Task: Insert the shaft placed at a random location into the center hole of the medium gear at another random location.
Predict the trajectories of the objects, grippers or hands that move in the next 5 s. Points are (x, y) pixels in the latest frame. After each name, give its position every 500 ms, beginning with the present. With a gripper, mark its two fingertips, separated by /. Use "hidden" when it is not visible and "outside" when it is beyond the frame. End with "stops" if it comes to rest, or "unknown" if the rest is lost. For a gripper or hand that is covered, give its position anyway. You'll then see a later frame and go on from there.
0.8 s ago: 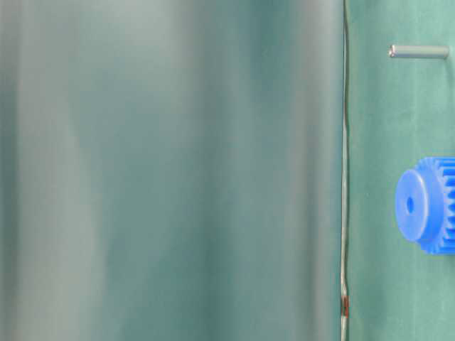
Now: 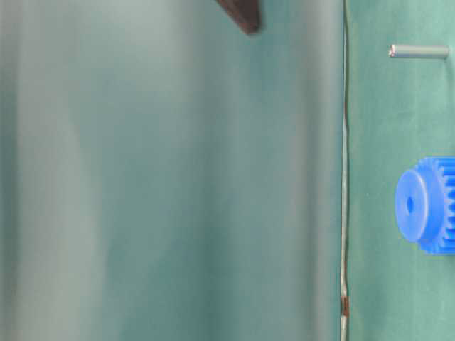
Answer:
silver metal shaft: (419, 52) (419, 52) (419, 52) (418, 53) (401, 56) (343, 65) (340, 70) (347, 143) (363, 204) (369, 205) hidden
black robot gripper: (255, 32)/(249, 30) (375, 63)/(353, 61) (400, 60)/(377, 58) (399, 60)/(384, 59) (382, 61)/(374, 61) (322, 70)/(317, 68) (319, 75)/(315, 73) (325, 149)/(321, 147) (341, 210)/(337, 208) (347, 212)/(343, 210) (381, 212)/(375, 210)

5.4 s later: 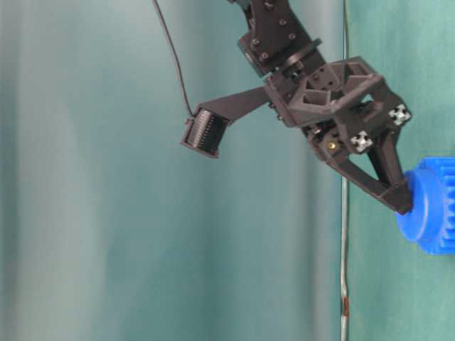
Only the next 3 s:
black robot gripper: (407, 212)/(400, 210) (407, 214)/(401, 211) (413, 215)/(394, 207) (355, 220)/(339, 211) (324, 186)/(318, 181) (325, 153)/(315, 150) (325, 119)/(312, 118)

